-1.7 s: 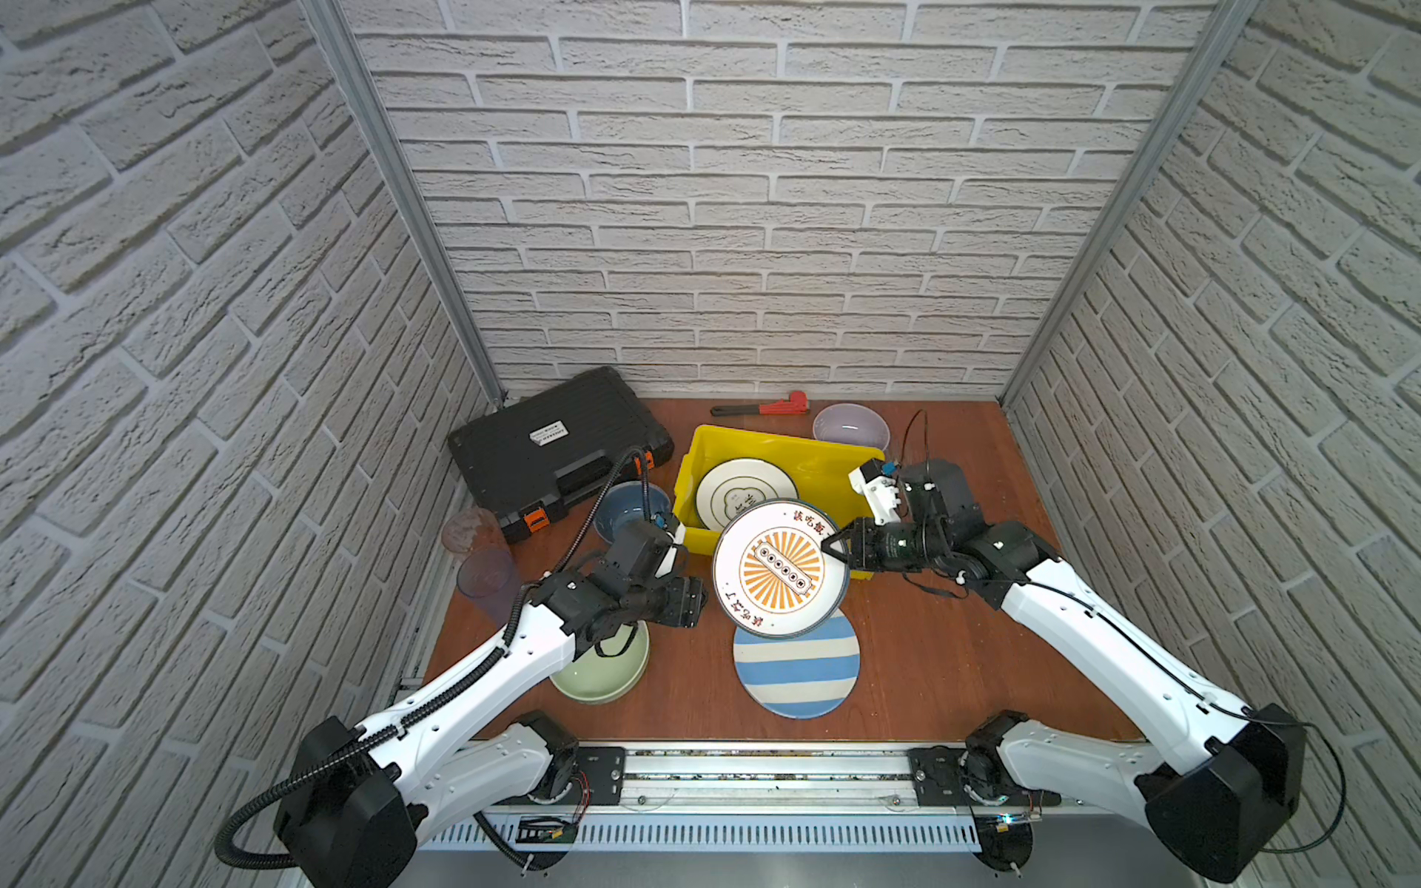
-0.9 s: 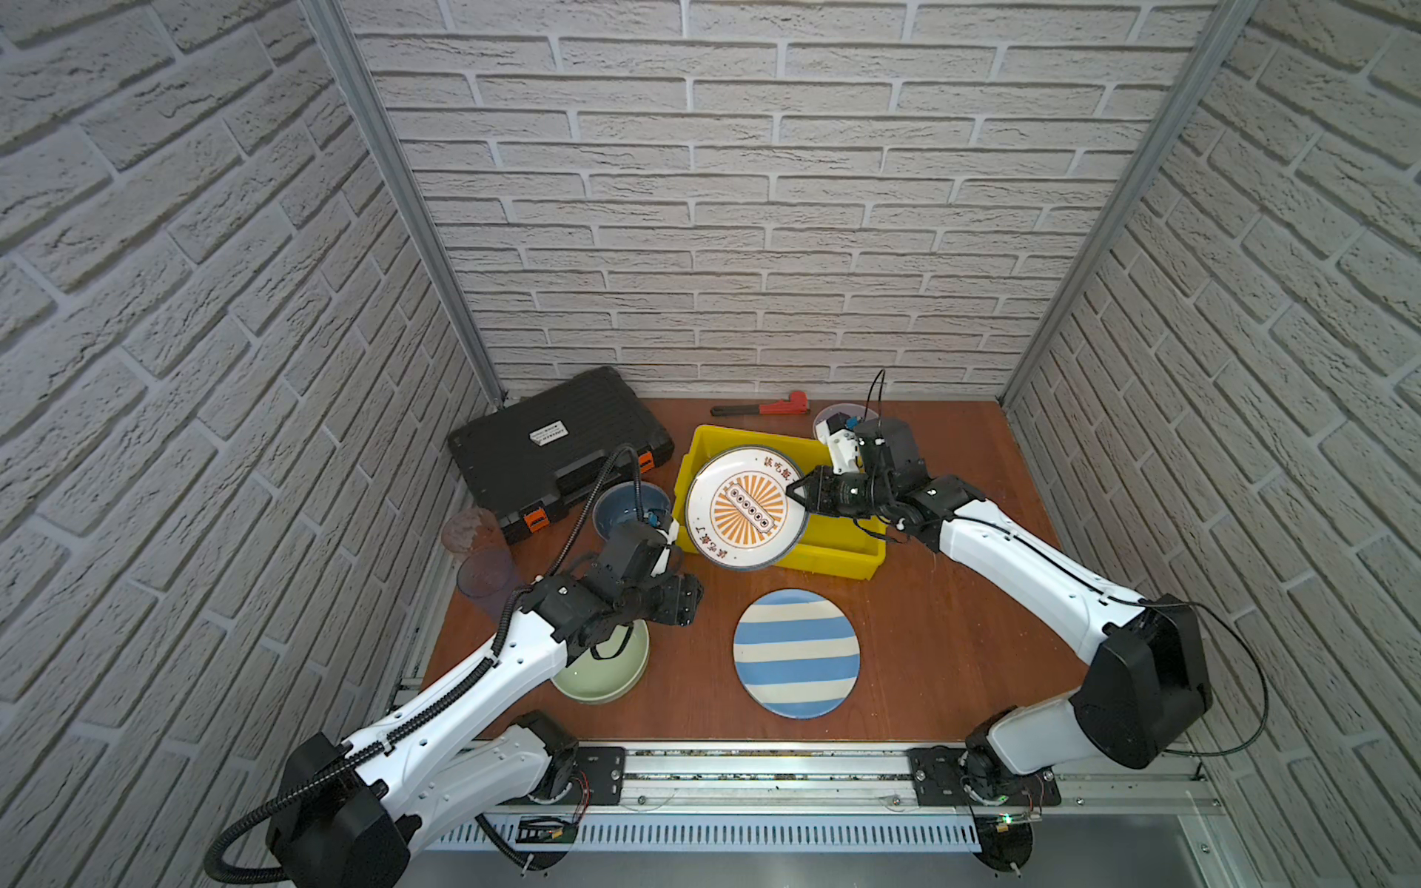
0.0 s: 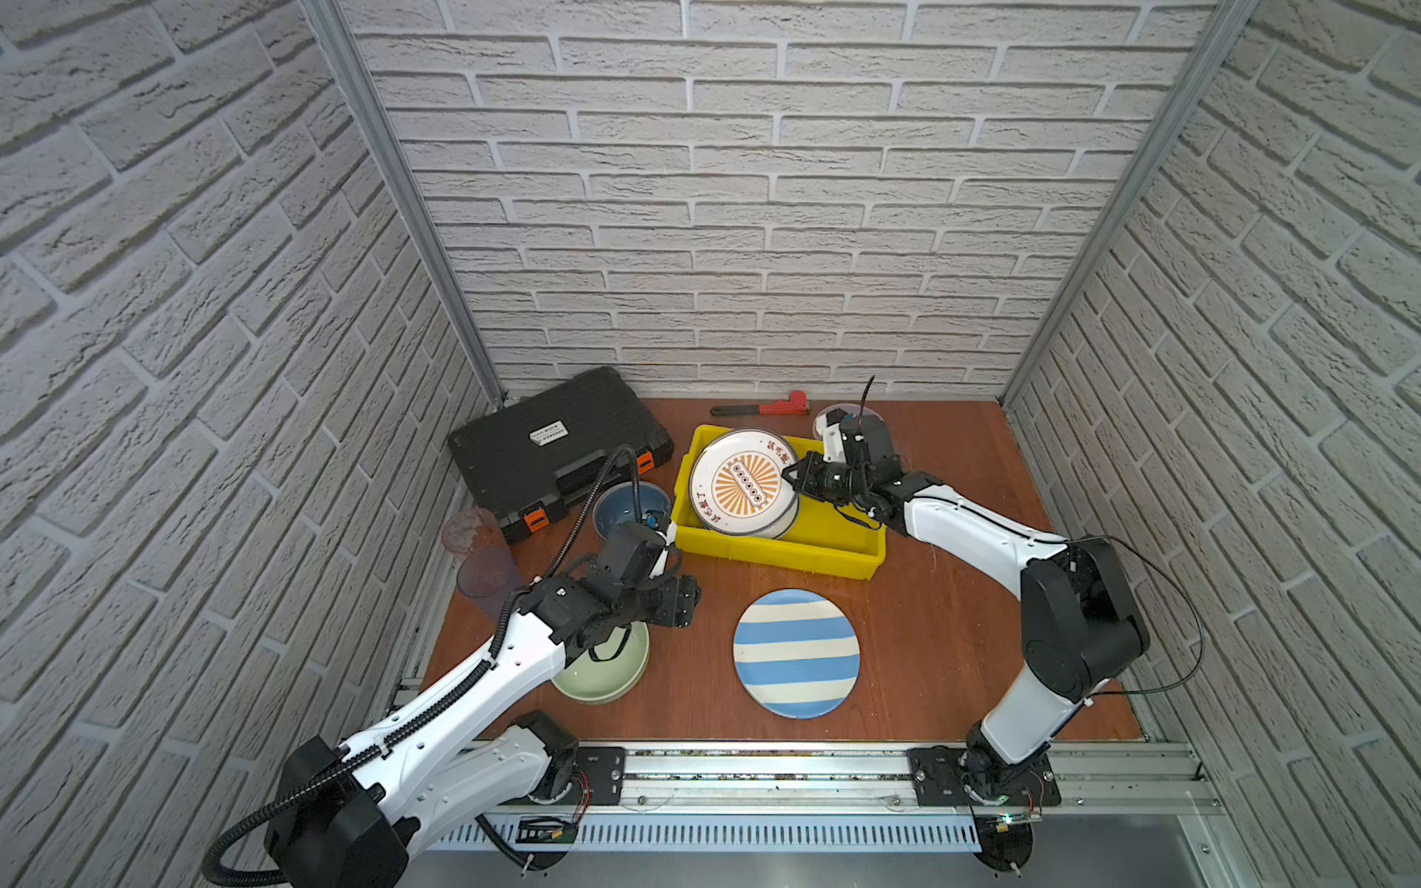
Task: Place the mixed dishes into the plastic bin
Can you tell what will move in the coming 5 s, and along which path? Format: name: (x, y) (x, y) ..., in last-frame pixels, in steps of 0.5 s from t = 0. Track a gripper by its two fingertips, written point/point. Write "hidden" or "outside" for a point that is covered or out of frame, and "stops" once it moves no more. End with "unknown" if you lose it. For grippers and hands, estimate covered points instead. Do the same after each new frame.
robot's right gripper: (783, 469)/(785, 470) (782, 469)/(784, 470) (781, 474)/(783, 475) (780, 482)/(782, 483) (777, 480)/(784, 483) (782, 486)/(793, 492) (787, 492)/(804, 498) (793, 494)/(817, 497) (817, 479)/(847, 479) (817, 507)/(852, 506) (786, 499)/(818, 502)

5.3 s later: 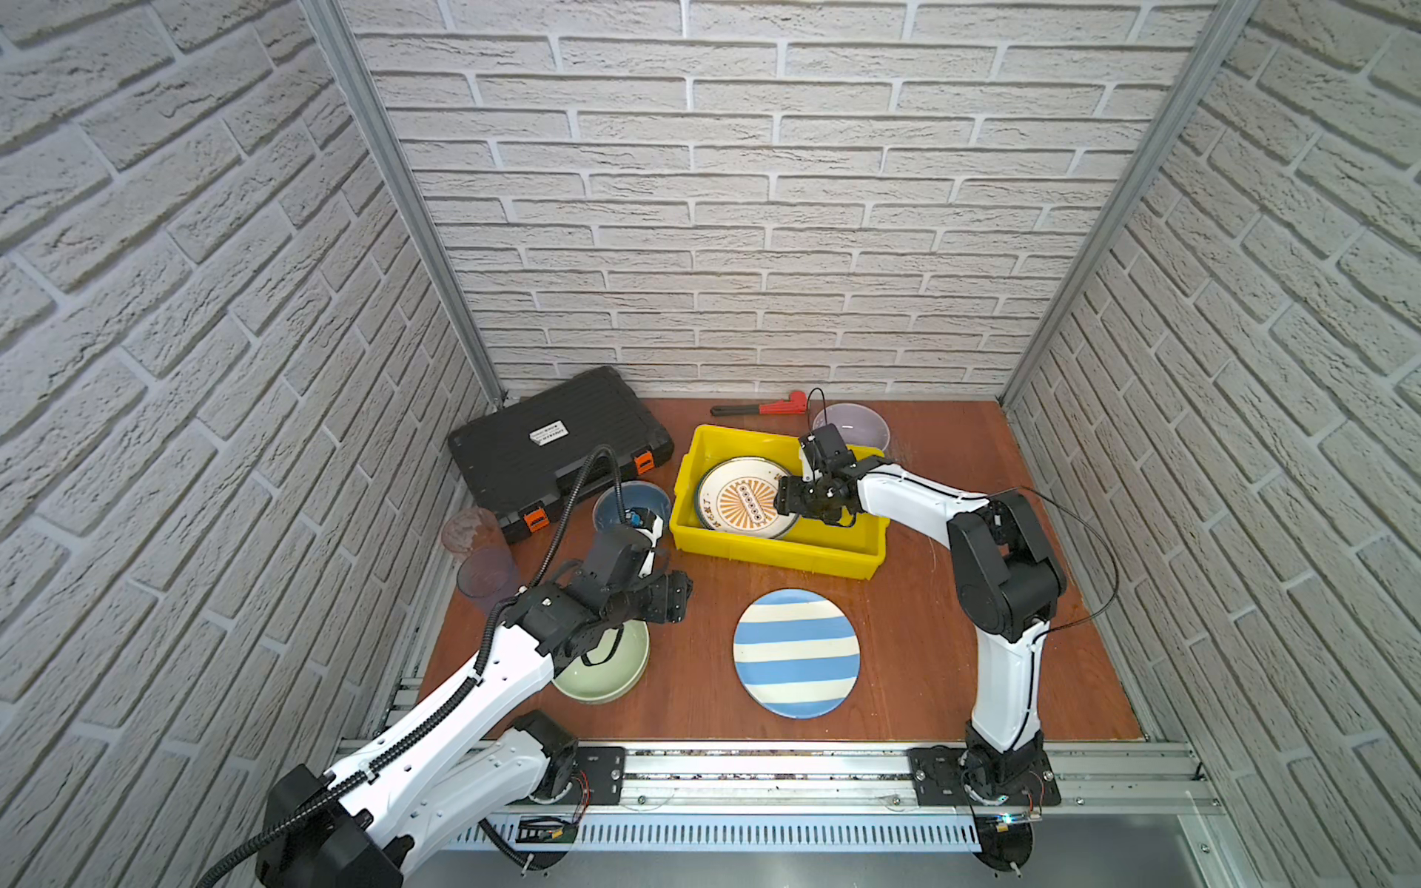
robot's left gripper: (645, 582)/(689, 583) (643, 583)/(687, 583) (643, 583)/(687, 584) (643, 584)/(687, 584) (642, 584)/(687, 585) (660, 590)/(700, 591) (698, 605)/(727, 610) (711, 626)/(730, 629) (720, 634)/(733, 636) (730, 642)/(739, 643) (735, 641)/(741, 643)
robot's right gripper: (774, 500)/(806, 504) (763, 498)/(793, 503) (775, 500)/(808, 503) (777, 498)/(797, 500) (778, 498)/(801, 499) (802, 480)/(829, 479) (847, 582)/(871, 582) (857, 633)/(873, 636) (854, 645)/(865, 648) stops

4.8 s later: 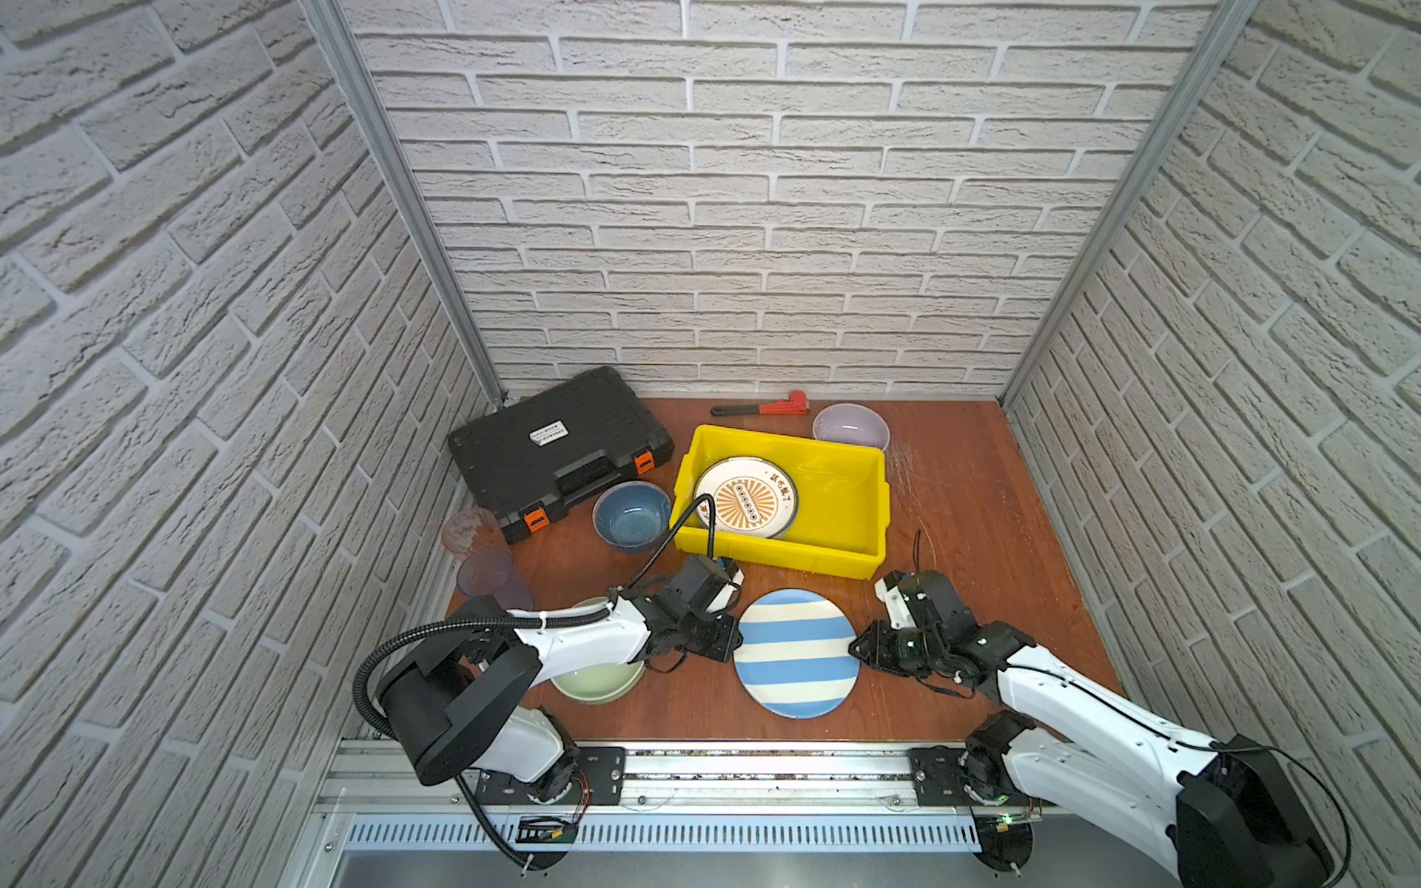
blue and white striped plate: (795, 653) (795, 653) (795, 653) (796, 650) (797, 648) (795, 637) (797, 639) (784, 599) (767, 538) (752, 492) (745, 474)
robot's left gripper: (734, 642)/(741, 643) (735, 641)/(741, 643) (738, 638)/(742, 639) (738, 637)/(742, 638) (738, 638)/(742, 638) (721, 632)/(738, 635) (686, 599)/(719, 597) (664, 581)/(699, 575) (653, 577)/(689, 569) stops
robot's right gripper: (849, 648)/(858, 651) (846, 647)/(855, 650) (842, 647)/(850, 650) (841, 644)/(847, 645) (834, 630)/(839, 631) (831, 615)/(833, 616) (835, 615)/(836, 615) (822, 573)/(824, 573) (806, 517)/(807, 517) (791, 465)/(792, 466) (784, 457)/(785, 457)

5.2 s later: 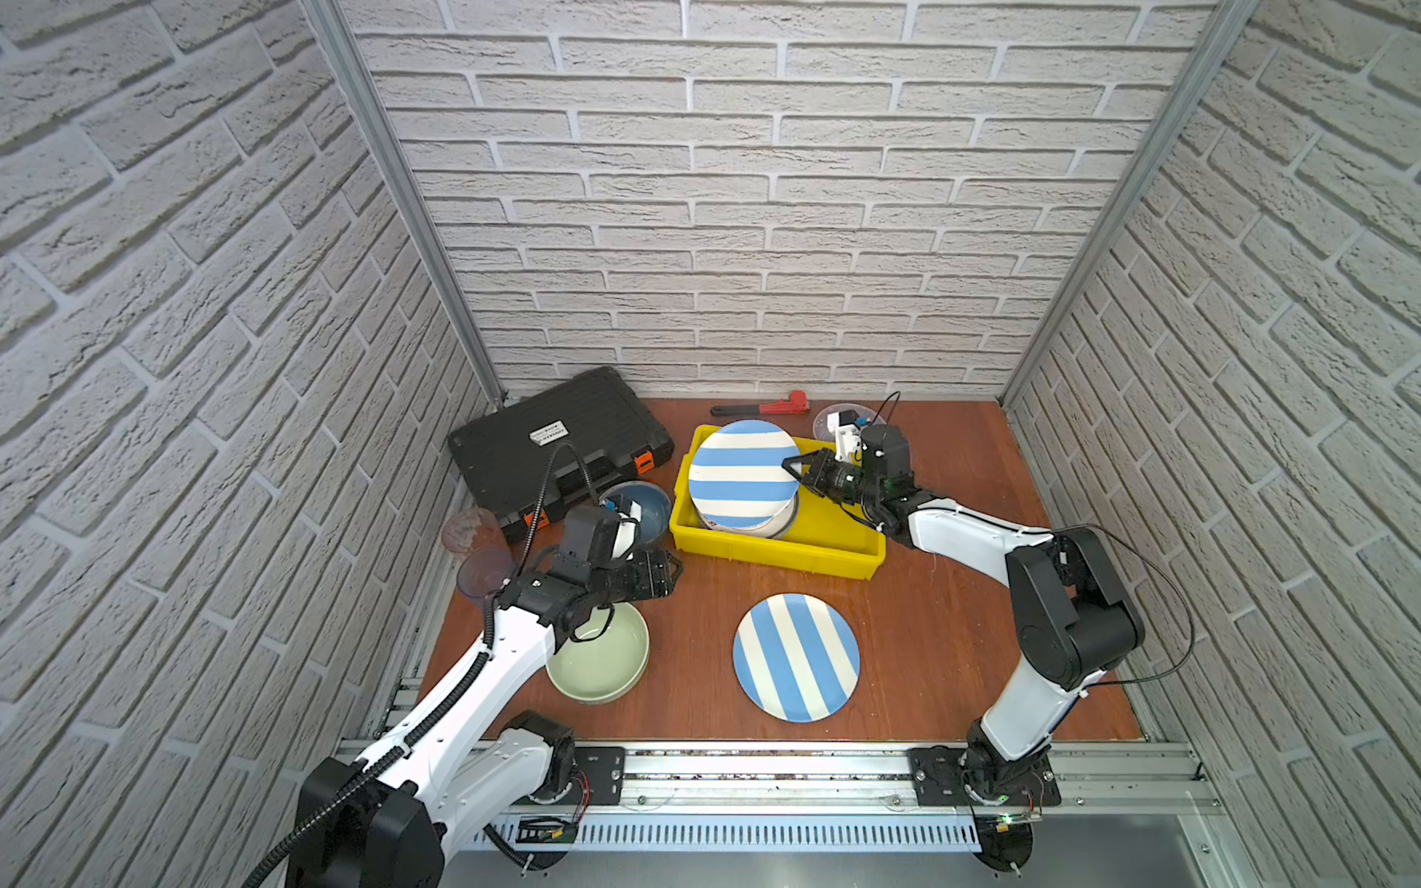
robot's right gripper: (783, 459)/(784, 460) (780, 469)/(781, 470) (778, 474)/(781, 477) (778, 482)/(787, 488) (785, 486)/(802, 493) (786, 494)/(808, 498) (784, 493)/(809, 497) (774, 500)/(798, 503) stops

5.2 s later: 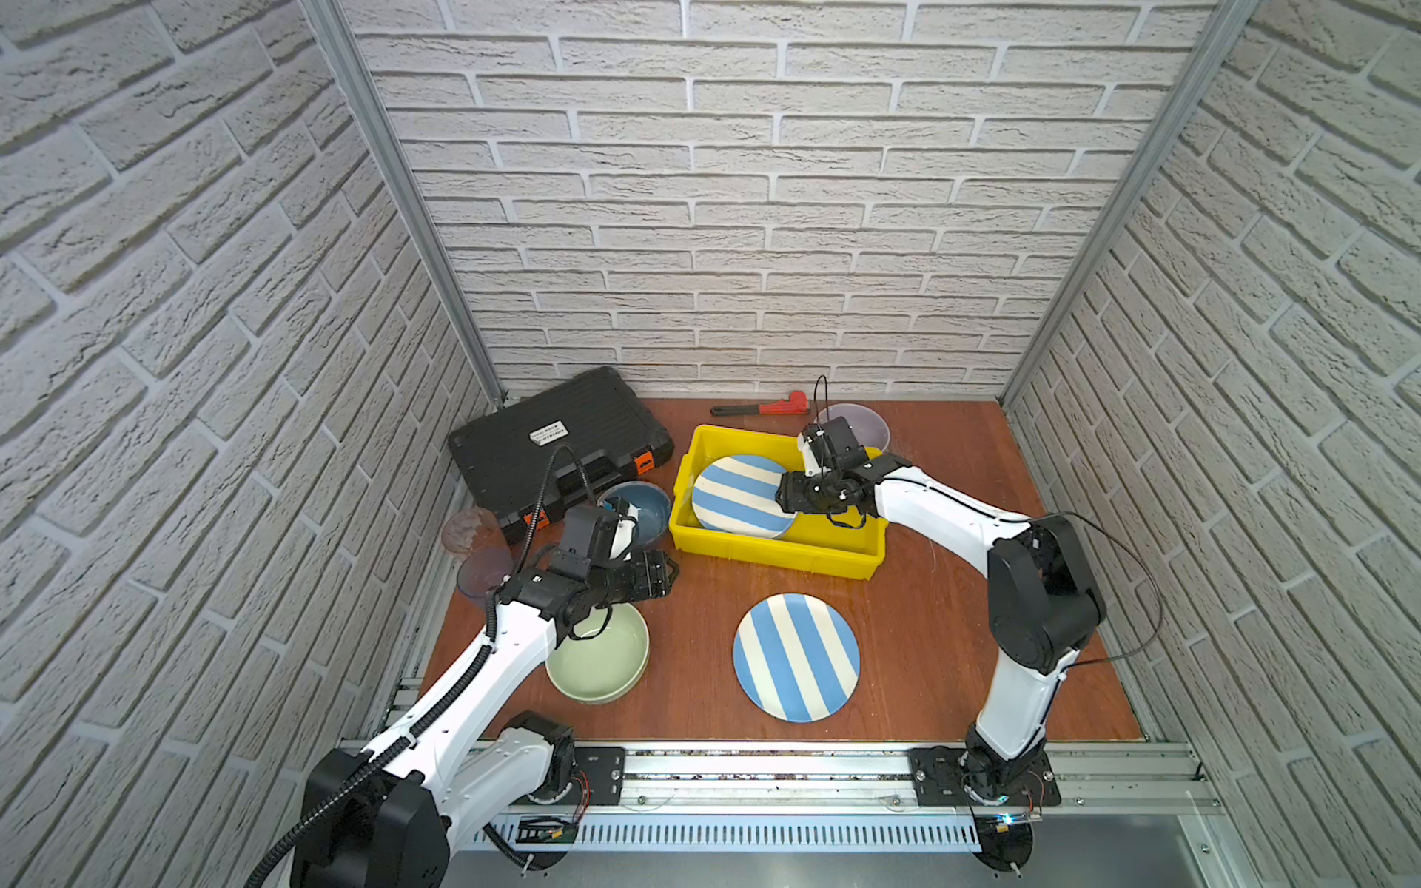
blue and white striped plate: (795, 657) (795, 657) (795, 657) (795, 657) (795, 657) (796, 662) (796, 667) (797, 672) (795, 665) (798, 654) (794, 608)
robot's left gripper: (641, 579)/(678, 569) (675, 586)/(707, 588) (709, 607)/(730, 611) (719, 629)/(736, 633) (729, 644)/(740, 647) (732, 647)/(739, 648) (739, 643)/(744, 644) (744, 640)/(749, 641) (744, 634)/(749, 635) (723, 637)/(737, 640) (685, 593)/(721, 598)
robot's right gripper: (775, 494)/(803, 495) (809, 514)/(837, 512) (851, 611)/(876, 610) (860, 657)/(882, 661) (855, 666)/(873, 672) (849, 663)/(864, 669) (842, 659)/(854, 664) (835, 656)/(844, 660) (832, 649)/(837, 651) (836, 635)/(837, 635) (832, 584)/(834, 585)

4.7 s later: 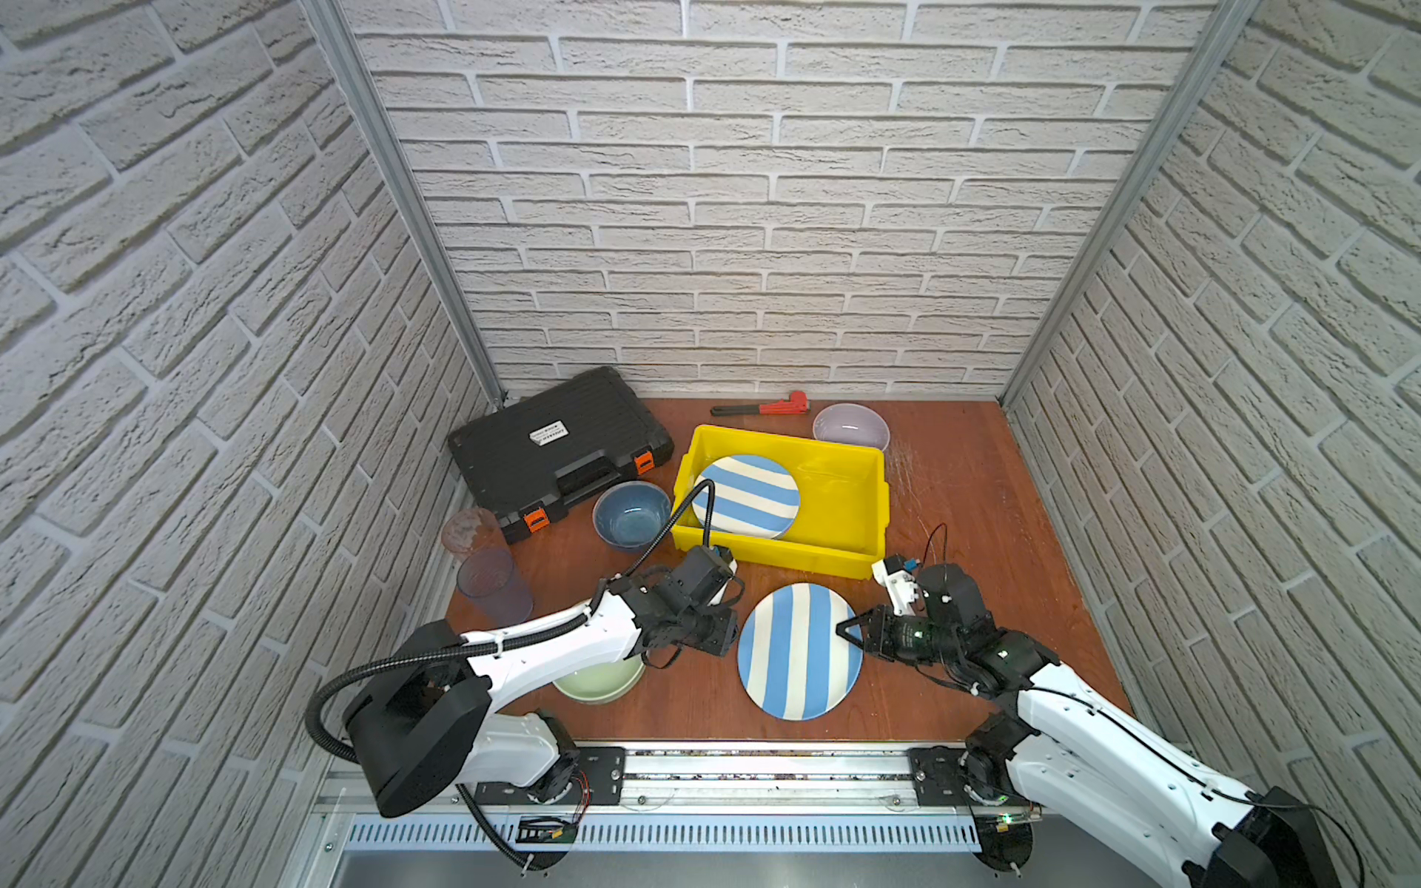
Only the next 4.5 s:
blue and white striped plate: (799, 650) (791, 586) (781, 523) (768, 482) (758, 483) (749, 489) stops
robot's left gripper: (714, 628)/(736, 632) (671, 578)/(710, 580) (652, 558)/(694, 559) (639, 551)/(688, 553) (625, 549)/(677, 549) stops
robot's right gripper: (836, 628)/(838, 629) (828, 565)/(830, 566) (822, 496)/(823, 497) (804, 464)/(805, 465) (791, 467)/(792, 468) (782, 475)/(783, 476) (777, 481)/(781, 485) (775, 490)/(788, 494) stops

